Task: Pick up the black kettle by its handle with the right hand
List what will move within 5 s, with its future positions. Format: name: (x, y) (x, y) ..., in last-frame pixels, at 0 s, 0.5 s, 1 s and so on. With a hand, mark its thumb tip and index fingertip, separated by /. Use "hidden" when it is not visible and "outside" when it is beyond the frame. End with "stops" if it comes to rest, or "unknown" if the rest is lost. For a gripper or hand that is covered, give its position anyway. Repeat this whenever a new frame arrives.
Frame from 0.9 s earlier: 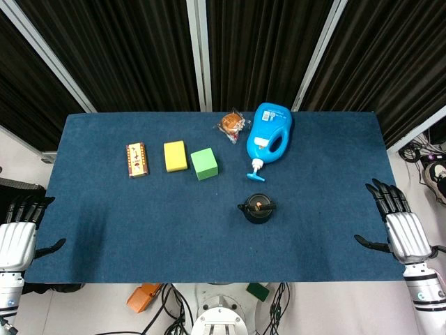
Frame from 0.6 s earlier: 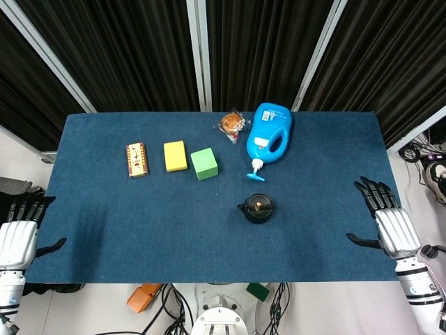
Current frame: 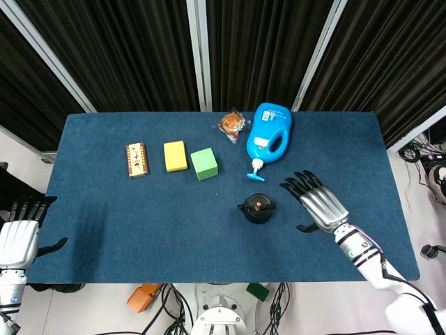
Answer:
black kettle: (258, 209) (258, 209) (258, 209) (258, 209) (262, 212) (264, 217) (266, 216) (268, 208) stops
right robot hand: (297, 227)/(280, 184) (275, 226)/(263, 201) (268, 227)/(257, 205) (266, 229)/(256, 207) (264, 234)/(256, 212) (266, 231)/(261, 213) (267, 223)/(263, 207) (268, 217)/(264, 202) (270, 212)/(267, 200) (269, 209)/(266, 200) (262, 205)/(262, 200)

